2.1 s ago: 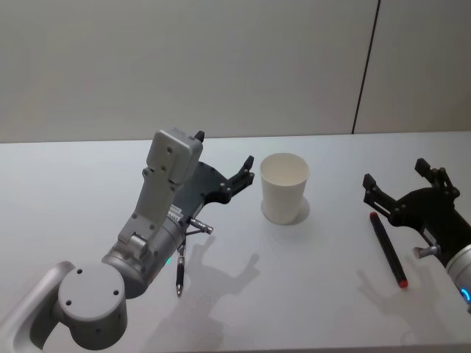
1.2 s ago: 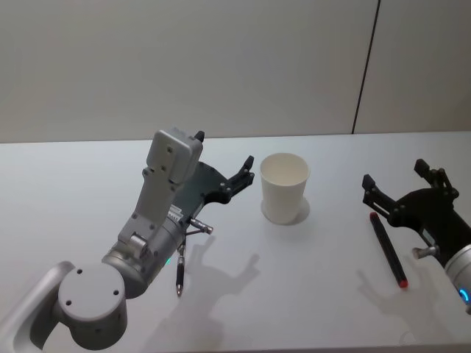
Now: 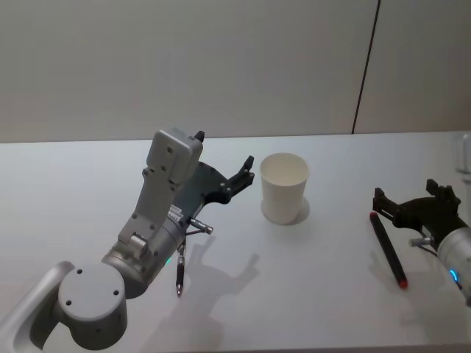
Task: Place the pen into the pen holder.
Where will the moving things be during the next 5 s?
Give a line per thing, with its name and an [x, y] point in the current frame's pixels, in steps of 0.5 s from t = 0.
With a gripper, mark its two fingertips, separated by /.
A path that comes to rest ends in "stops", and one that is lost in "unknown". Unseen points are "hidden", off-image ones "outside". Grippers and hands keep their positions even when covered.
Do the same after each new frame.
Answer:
black marker with red ends: [389, 250] [389, 250] [389, 250] [389, 250] [389, 250] [389, 250] [389, 250] [389, 249] [385, 243] [380, 224] [372, 197]
robot's right gripper: [377, 193]/[427, 184] [370, 200]/[416, 192] [368, 212]/[412, 206] [367, 219]/[410, 213] [364, 218]/[406, 212] [363, 221]/[404, 215] [370, 225]/[392, 222] [375, 229]/[383, 228] [372, 226]/[380, 225] [367, 201]/[375, 200] [361, 173]/[369, 172]

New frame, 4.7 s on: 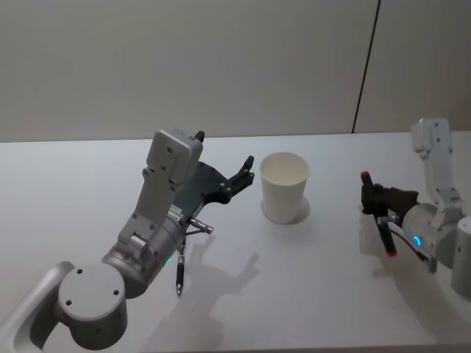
black marker with red ends: [378, 214] [368, 186] [352, 156] [328, 129] [305, 125] [296, 134] [290, 143] [282, 177] [280, 178] [278, 178] [276, 179]
robot's right gripper: [365, 190]/[373, 189] [357, 162]/[365, 160] [342, 130]/[351, 128] [317, 98]/[326, 96] [293, 96]/[302, 93] [282, 104]/[291, 101] [279, 108]/[291, 103] [268, 115]/[300, 103] [267, 117]/[310, 101] [286, 119]/[329, 105] [318, 130]/[361, 119]

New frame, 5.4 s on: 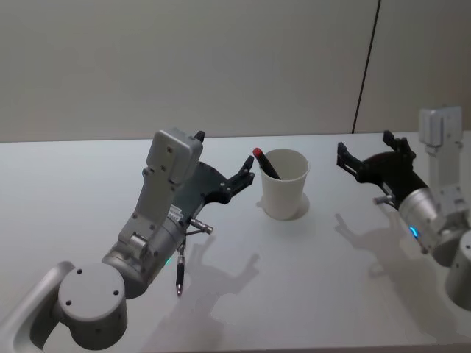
robot's left gripper: [200, 136]/[247, 160] [200, 136]/[247, 160] [200, 136]/[247, 160] [197, 141]/[244, 164] [181, 164]/[228, 181] [169, 194]/[215, 205] [165, 222]/[209, 232] [162, 239]/[204, 250] [157, 250]/[199, 260] [156, 255]/[197, 265] [162, 258]/[196, 266]
robot's right gripper: [341, 148]/[384, 136] [362, 170]/[406, 157] [373, 180]/[417, 167] [377, 184]/[421, 170] stops

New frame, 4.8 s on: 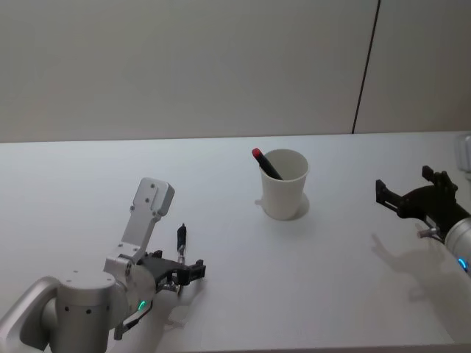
black and silver ballpoint pen: [181, 260] [183, 258] [184, 257] [182, 254] [172, 236] [170, 208] [191, 179] [220, 167] [250, 166] [273, 170] [291, 176]
robot's left gripper: [158, 257]/[198, 266] [169, 260]/[192, 265] [176, 263]/[182, 265] [173, 262]/[179, 263] [162, 242]/[168, 243] [160, 215]/[166, 217] [179, 187]/[185, 190] [207, 172]/[213, 177] [240, 169]/[245, 174] [264, 176]/[268, 181] [281, 184]/[286, 190]

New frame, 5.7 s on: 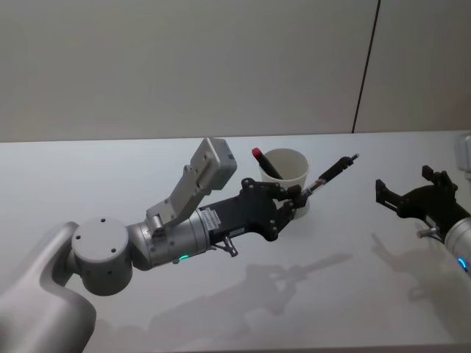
robot's right gripper: [378, 185]/[422, 171] [381, 186]/[424, 172] [386, 191]/[429, 178] [384, 201]/[421, 189] [377, 211]/[406, 197] [370, 210]/[393, 196] [355, 203]/[375, 193] [339, 197]/[356, 193] [328, 191]/[343, 190] [328, 178]/[343, 181] [326, 168]/[341, 174]

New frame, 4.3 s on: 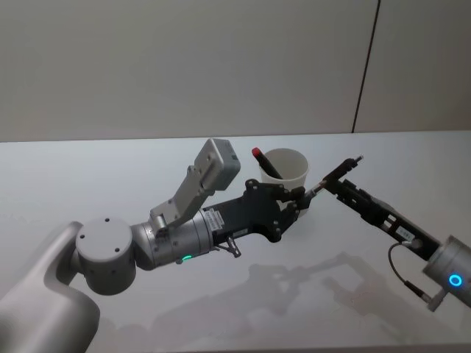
black and silver ballpoint pen: [322, 186] [322, 186] [322, 186] [322, 186] [322, 186] [322, 186] [330, 177] [341, 166] [347, 146] [338, 128] [325, 127]
robot's left gripper: [301, 193]/[305, 200] [301, 193]/[305, 200] [301, 193]/[305, 200] [301, 193]/[305, 200] [301, 194]/[305, 200] [300, 188]/[311, 204] [294, 178]/[317, 214] stops
robot's right gripper: [327, 183]/[342, 185] [328, 170]/[343, 176] [324, 168]/[336, 172] [324, 170]/[329, 172] [326, 171]/[328, 172] [327, 170]/[329, 171] [332, 163]/[334, 164] [345, 151]/[348, 151] [352, 127]/[355, 127] [339, 111]/[342, 110] [324, 111]/[328, 109]

